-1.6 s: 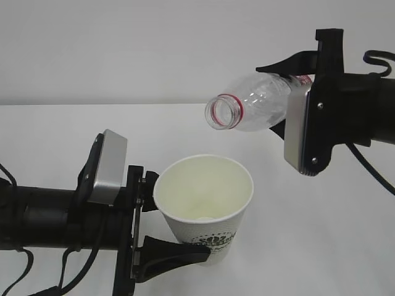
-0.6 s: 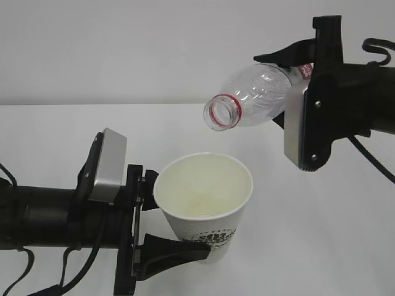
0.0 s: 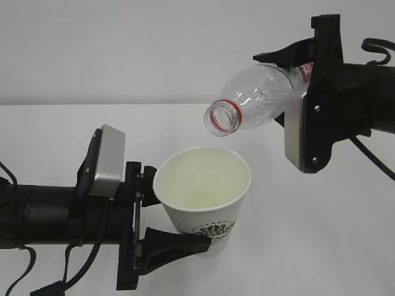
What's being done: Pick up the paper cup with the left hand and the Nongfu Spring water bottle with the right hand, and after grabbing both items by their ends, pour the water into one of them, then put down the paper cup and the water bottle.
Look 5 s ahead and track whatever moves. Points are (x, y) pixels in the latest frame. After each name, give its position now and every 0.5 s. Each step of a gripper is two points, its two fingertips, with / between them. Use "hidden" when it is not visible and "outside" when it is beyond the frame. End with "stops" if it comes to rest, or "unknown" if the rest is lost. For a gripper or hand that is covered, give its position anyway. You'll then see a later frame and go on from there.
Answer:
clear water bottle with red label: (268, 92) (267, 89) (265, 86) stops
robot's right gripper: (259, 102)/(257, 62) (257, 97)/(256, 57) (255, 93)/(254, 53) (255, 92)/(254, 51) stops

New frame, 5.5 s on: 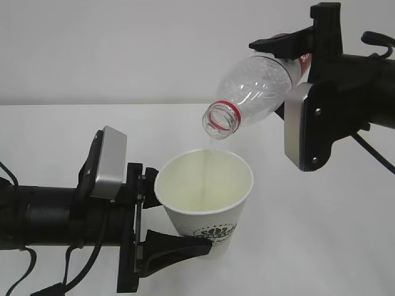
clear water bottle with red label: (265, 84) (265, 84) (265, 84) (265, 84) (265, 84) (265, 84) (265, 83) (264, 82) (264, 80) (264, 78) (264, 72)
robot's right gripper: (255, 90)/(254, 49) (256, 89)/(254, 49) (256, 89)/(254, 49) (255, 89)/(254, 49) (255, 89)/(254, 48) (255, 88)/(254, 48) (255, 88)/(254, 48) (254, 87)/(253, 46) (254, 85)/(253, 44) (253, 84)/(253, 42) (253, 78)/(254, 36)

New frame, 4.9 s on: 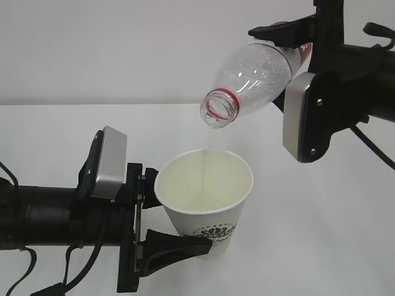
robot's left gripper: (202, 199)/(209, 239) (208, 204)/(215, 246) (208, 202)/(215, 243) stops

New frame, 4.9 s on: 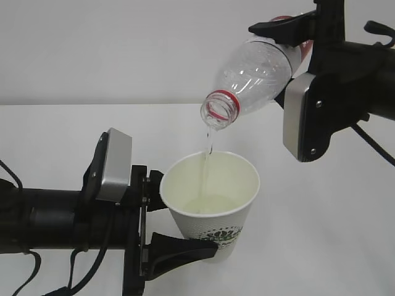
white paper cup: (210, 202) (210, 202) (210, 201) (210, 201) (210, 199) (210, 199) (210, 198) (209, 197) (208, 192) stops
robot's left gripper: (207, 201)/(215, 242) (207, 201)/(215, 242) (207, 201)/(215, 242) (207, 201)/(215, 242) (207, 200)/(215, 240) (207, 199)/(215, 239) (207, 199)/(215, 239) (206, 197)/(215, 237) (205, 193)/(215, 230) stops

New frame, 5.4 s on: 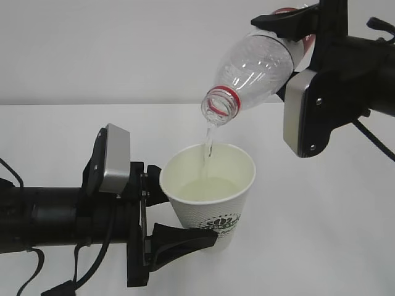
clear water bottle with red label: (266, 64) (266, 64) (266, 63) (266, 63) (266, 62) (266, 62) (266, 62) (266, 62) (267, 58) (268, 51) (269, 43)
robot's right gripper: (256, 68)/(257, 26) (257, 68)/(257, 26) (256, 67)/(256, 25) (256, 67)/(256, 25) (256, 67)/(256, 25) (256, 66)/(256, 24) (256, 66)/(256, 24) (256, 66)/(256, 23) (257, 63)/(260, 20) (256, 62)/(262, 17) (253, 60)/(263, 14)

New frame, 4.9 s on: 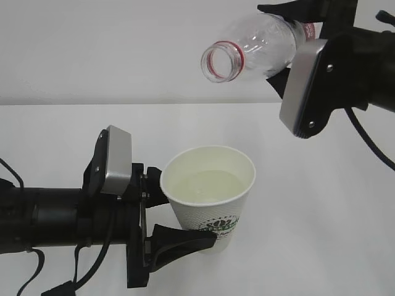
clear water bottle with red label: (268, 43) (270, 40) (272, 37) (274, 34) (276, 32) (277, 30) (277, 31) (277, 31) (278, 37) (281, 47) (284, 49)
robot's right gripper: (253, 60)/(262, 14) (252, 60)/(264, 14) (250, 60)/(266, 15) (249, 60)/(267, 15) (248, 58)/(268, 16) (247, 57)/(270, 18) (246, 56)/(271, 19) (246, 55)/(271, 20) (249, 65)/(274, 33) (252, 72)/(277, 44) (256, 73)/(282, 49)

